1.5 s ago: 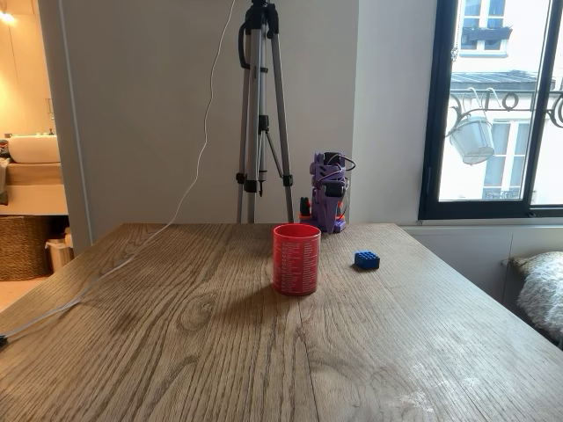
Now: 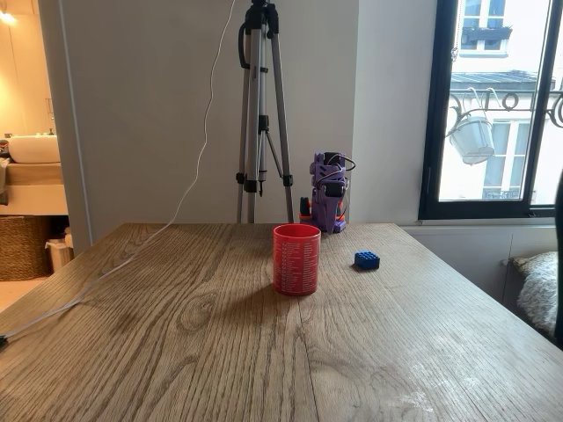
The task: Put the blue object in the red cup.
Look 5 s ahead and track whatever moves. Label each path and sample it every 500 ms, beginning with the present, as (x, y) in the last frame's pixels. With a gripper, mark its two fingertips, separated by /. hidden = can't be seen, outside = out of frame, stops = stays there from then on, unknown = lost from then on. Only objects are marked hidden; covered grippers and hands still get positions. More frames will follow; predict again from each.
blue toy brick: (367, 260) (367, 260) (367, 260) (367, 260) (367, 260) (367, 260) (367, 260) (367, 260) (367, 260) (367, 260) (366, 219)
purple robot gripper: (328, 231)/(330, 234) (328, 224)/(330, 227) (328, 217)/(331, 219) (332, 215)/(335, 216) (354, 229)/(356, 230) (357, 236)/(362, 239) (361, 244)/(368, 247) (358, 250)/(376, 255) (356, 256)/(382, 262) (360, 259)/(381, 268) (360, 221)/(377, 224)

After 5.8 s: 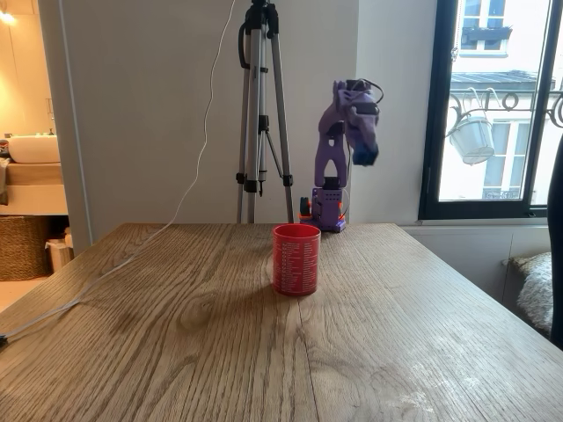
blue toy brick: (364, 154) (340, 172) (317, 190) (293, 207) hidden hidden hidden hidden hidden hidden hidden
purple robot gripper: (362, 159)/(371, 154) (339, 178)/(346, 172) (316, 196)/(321, 190) (293, 215)/(296, 207) (294, 222)/(304, 193) (301, 207)/(312, 176) (314, 177)/(322, 157) (327, 147)/(331, 138) (332, 158)/(335, 156) (333, 198)/(335, 199) (333, 230)/(336, 233)

